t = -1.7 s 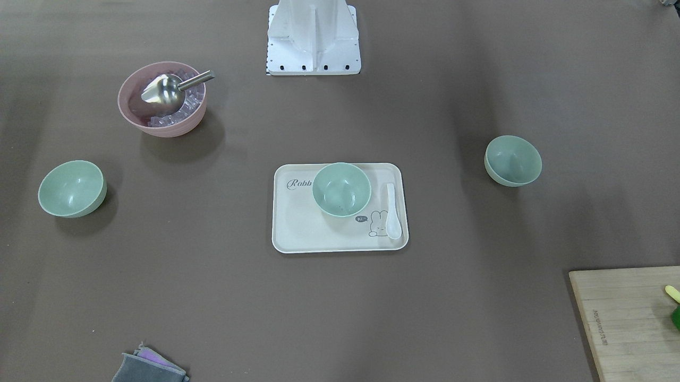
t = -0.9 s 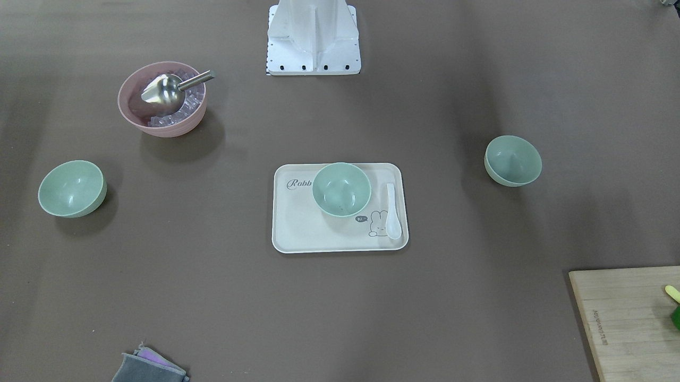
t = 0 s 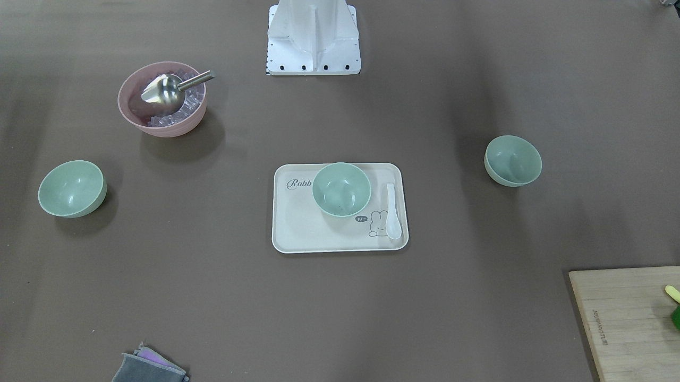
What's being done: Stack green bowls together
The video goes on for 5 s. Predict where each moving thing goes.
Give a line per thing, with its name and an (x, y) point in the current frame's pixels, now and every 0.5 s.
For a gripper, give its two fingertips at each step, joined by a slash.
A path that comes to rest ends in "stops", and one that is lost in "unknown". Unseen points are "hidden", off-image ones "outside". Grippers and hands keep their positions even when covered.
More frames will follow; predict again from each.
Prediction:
green bowl: (72, 189) (72, 189) (72, 189) (72, 189) (72, 189) (72, 189) (72, 189) (83, 195) (94, 202) (108, 208) (146, 214)
robot's left gripper: outside outside outside/(650, 158) (662, 168)/(620, 169) (638, 178)/(597, 179) (632, 178)/(592, 179) (625, 177)/(587, 177) (620, 179)/(582, 178) (612, 180)/(574, 179) (586, 176)/(549, 172) (574, 172)/(540, 168)
robot's right gripper: outside outside outside (24, 195)/outside (44, 197)/(2, 201) (53, 194)/(16, 198) (60, 194)/(30, 198) (55, 197)/(41, 199) (58, 198)/(55, 199) (83, 215)/(81, 215) (121, 223)/(119, 223)

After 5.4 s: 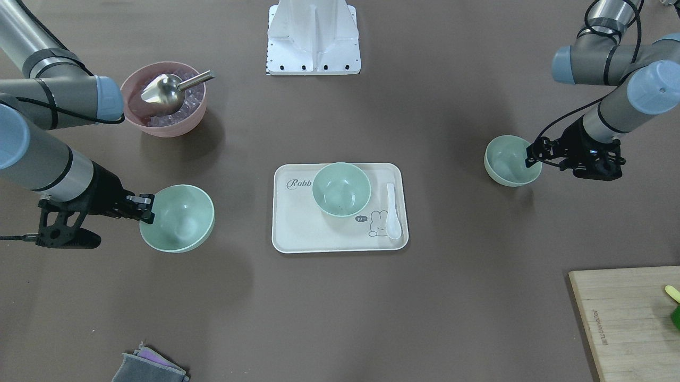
green bowl: (177, 219) (220, 212) (252, 208) (281, 203) (309, 195) (337, 187) (343, 184) (345, 182) (344, 184) stops
green bowl: (513, 161) (513, 161) (508, 161) (499, 160) (484, 160) (470, 159) (466, 158) (465, 157) (460, 157) (454, 157) (415, 164)
robot's left gripper: (558, 167)/(527, 164) (545, 166)/(528, 164) (532, 165)/(531, 165) (521, 167)/(519, 167) (504, 166)/(502, 166) (493, 164)/(492, 164) (492, 162)/(491, 161) (491, 160)/(489, 160) (490, 160)/(489, 160) (483, 159)/(482, 159) (433, 166)/(432, 166)
robot's right gripper: (161, 220)/(159, 220) (196, 213)/(194, 213) (230, 208)/(228, 208) (269, 197)/(266, 197) (295, 187)/(293, 187) (314, 188)/(312, 188) (320, 185)/(319, 185) (322, 182)/(320, 182) (325, 179)/(319, 178) (335, 174)/(301, 171) (262, 187)/(226, 183)

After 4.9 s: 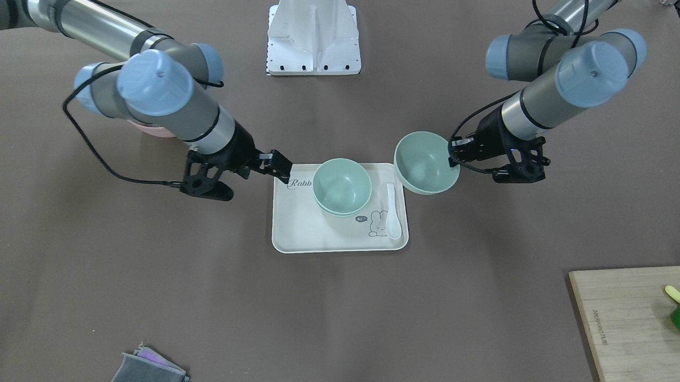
green bowl: (427, 162) (383, 167) (362, 170) (344, 174) (337, 176) (339, 178) (341, 180) stops
robot's left gripper: (454, 163)/(452, 163) (390, 168)/(389, 168) (372, 167)/(370, 167) (366, 170)/(365, 170) (365, 175)/(363, 175) (368, 178)/(363, 178) (388, 180)/(354, 180) (445, 164)/(408, 161) (559, 145)/(520, 138) (674, 140)/(630, 129) outside
robot's right gripper: (290, 182)/(253, 178) (196, 200)/(159, 197) (135, 209)/(97, 208) (123, 210)/(85, 209) (123, 210)/(85, 209) (123, 209)/(85, 209) (119, 209)/(81, 209) (71, 211)/(32, 212) outside outside outside

